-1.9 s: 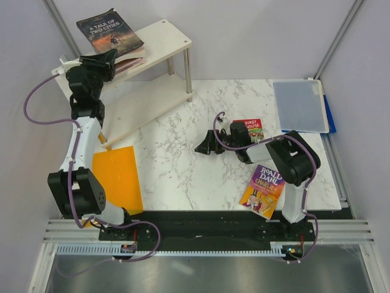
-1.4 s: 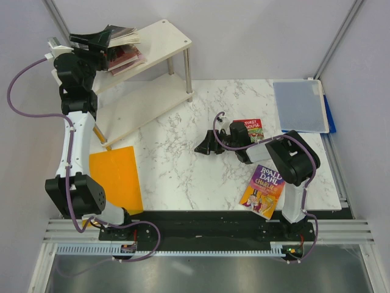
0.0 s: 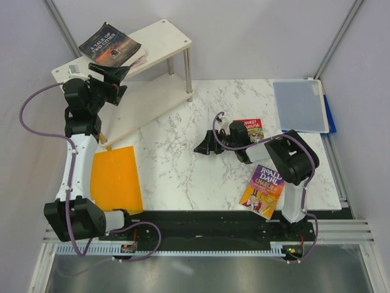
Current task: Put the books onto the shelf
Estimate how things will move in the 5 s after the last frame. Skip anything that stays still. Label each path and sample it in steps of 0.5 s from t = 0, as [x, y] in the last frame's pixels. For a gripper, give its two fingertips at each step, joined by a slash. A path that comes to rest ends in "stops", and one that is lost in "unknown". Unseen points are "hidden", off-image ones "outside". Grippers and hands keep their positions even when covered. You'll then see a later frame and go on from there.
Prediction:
dark A Tale of Two Cities book: [112, 48] [112, 48] [112, 48] [112, 48] [112, 48] [113, 48] [117, 46] [122, 44] [125, 44] [129, 44] [132, 44]
thin pinkish maroon book: [119, 56] [119, 56] [119, 56] [119, 56] [119, 56] [120, 55] [124, 53] [128, 51] [131, 50] [134, 50] [137, 49]
robot's left gripper: [125, 85]/[127, 67] [83, 31]/[97, 17] [94, 61]/[114, 51] [88, 66]/[108, 55] [96, 68]/[115, 57] [101, 64]/[117, 51] [106, 61]/[121, 50] [112, 60]/[126, 50] [115, 55]/[121, 51] [117, 55]/[121, 52] [114, 64]/[126, 55]
robot's right gripper: [195, 151]/[205, 149] [195, 151]/[205, 149] [194, 151]/[204, 149] [195, 115]/[210, 112] [188, 111]/[204, 106] [192, 120]/[208, 116] [192, 120]/[208, 115] [192, 120]/[207, 116] stops

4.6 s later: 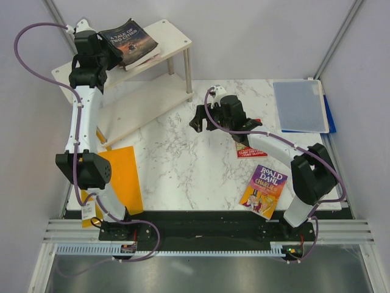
dark A Tale of Two Cities book: [130, 44] [133, 43] [137, 43] stops
thin pinkish maroon book: [135, 49] [139, 49] [143, 48] stops
robot's left gripper: [117, 56]/[122, 52] [114, 64]/[126, 56] [125, 63]/[137, 56] [131, 63]/[143, 55] [125, 66]/[141, 57] [133, 47]/[145, 43] [158, 48]/[172, 48] [211, 82]/[217, 85] [230, 133]/[230, 133] [243, 140]/[243, 140] [240, 140]/[240, 140]
robot's right gripper: [191, 123]/[206, 118] [191, 123]/[206, 118] [191, 123]/[206, 119] [191, 123]/[206, 119] [191, 127]/[207, 122] [195, 116]/[211, 112] [197, 125]/[213, 121] [230, 123]/[247, 125] [253, 134]/[271, 140] [248, 130]/[263, 136] [244, 135]/[256, 140]

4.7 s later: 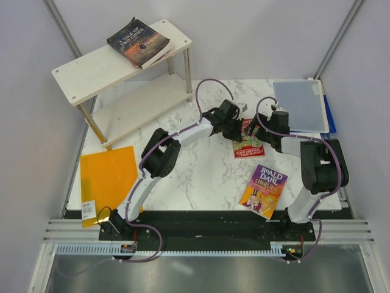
red 13-Storey Treehouse book: [247, 139] [243, 139] [232, 140] [225, 142] [219, 143] [219, 143] [221, 142] [222, 142] [222, 140] [220, 139] [217, 137]
robot's left gripper: [242, 141]/[242, 141] [240, 140]/[240, 140] [239, 140]/[239, 140] [234, 140]/[234, 140] [208, 149]/[214, 150] [206, 149]/[206, 149] [208, 149]/[208, 149] [210, 148]/[210, 148] [210, 148]/[210, 148] [209, 148]/[209, 148] [191, 152]/[201, 155]
robot's right gripper: [245, 130]/[260, 136] [243, 133]/[255, 138] [243, 137]/[245, 139] [238, 135]/[238, 135] [234, 132]/[234, 132] [224, 139]/[230, 140] [233, 141]/[241, 143] [228, 141]/[236, 142] [225, 137]/[233, 138] [223, 138]/[223, 138] [221, 137]/[221, 137]

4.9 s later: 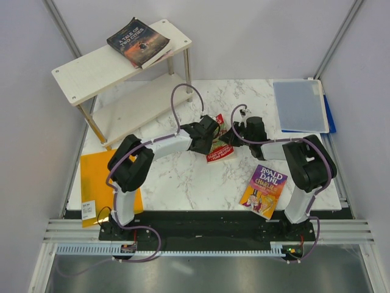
red 13-Storey Treehouse book: [218, 139] [214, 132] [208, 126] [207, 128] [202, 132] [194, 121] [168, 87] [113, 51] [94, 51] [95, 59] [98, 63]
robot's left gripper: [196, 148]/[206, 151] [190, 156]/[200, 156] [191, 154]/[199, 153] [195, 153]/[203, 152] [204, 148]/[205, 147] [197, 142]/[199, 142] [172, 92]/[174, 92] [118, 54]/[119, 52] [100, 67]/[100, 64] [104, 73]/[104, 70] [105, 74]/[105, 71]
robot's right gripper: [221, 138]/[222, 138] [219, 132]/[219, 132] [214, 126]/[214, 127] [213, 129]/[214, 129] [207, 132]/[208, 132] [205, 130]/[209, 131] [207, 139]/[216, 139] [205, 145]/[214, 145] stops

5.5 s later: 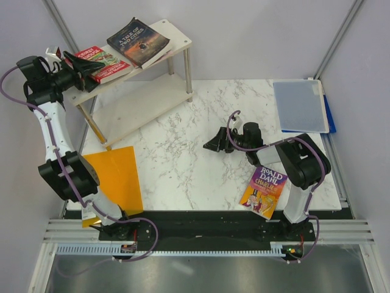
robot's left gripper: [105, 76]/[104, 65] [106, 74]/[106, 71] [109, 75]/[108, 71] [104, 74]/[105, 60] [93, 79]/[103, 66] [95, 77]/[109, 67] [81, 79]/[97, 68] [79, 81]/[95, 70] [164, 93]/[182, 93] [232, 164]/[232, 164] [250, 176]/[250, 176]
robot's right gripper: [204, 146]/[213, 146] [204, 146]/[213, 146] [204, 146]/[213, 146] [204, 146]/[213, 146] [204, 146]/[213, 147] [204, 146]/[212, 147] [203, 146]/[212, 147] [204, 147]/[213, 148] [224, 136]/[241, 137] [264, 146]/[281, 156] [283, 162]/[296, 175]

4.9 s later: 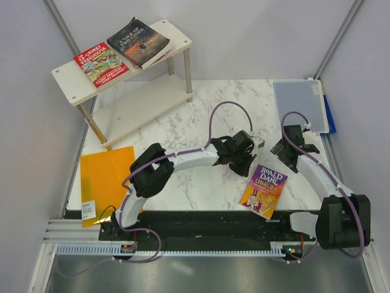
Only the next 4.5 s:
purple and orange Roald Dahl book: [263, 192] [260, 194] [257, 189] [243, 176] [238, 172] [232, 170] [230, 169] [229, 169] [225, 164] [221, 152]
robot's left gripper: [247, 175]/[247, 175] [253, 185]/[253, 185] [251, 184]/[251, 184] [232, 164]/[232, 164] [228, 160]/[228, 160] [226, 158]/[226, 158] [226, 157]/[226, 157] [226, 158]/[226, 158] [195, 162]/[211, 164] [203, 164]/[215, 166]
robot's right gripper: [278, 153]/[292, 166] [277, 175]/[289, 188] [264, 164]/[275, 175] [243, 149]/[257, 158] [247, 163]/[261, 169] [235, 161]/[247, 166] [230, 155]/[241, 158] [235, 160]/[235, 160] [231, 158]/[231, 158] [224, 144]/[224, 144]

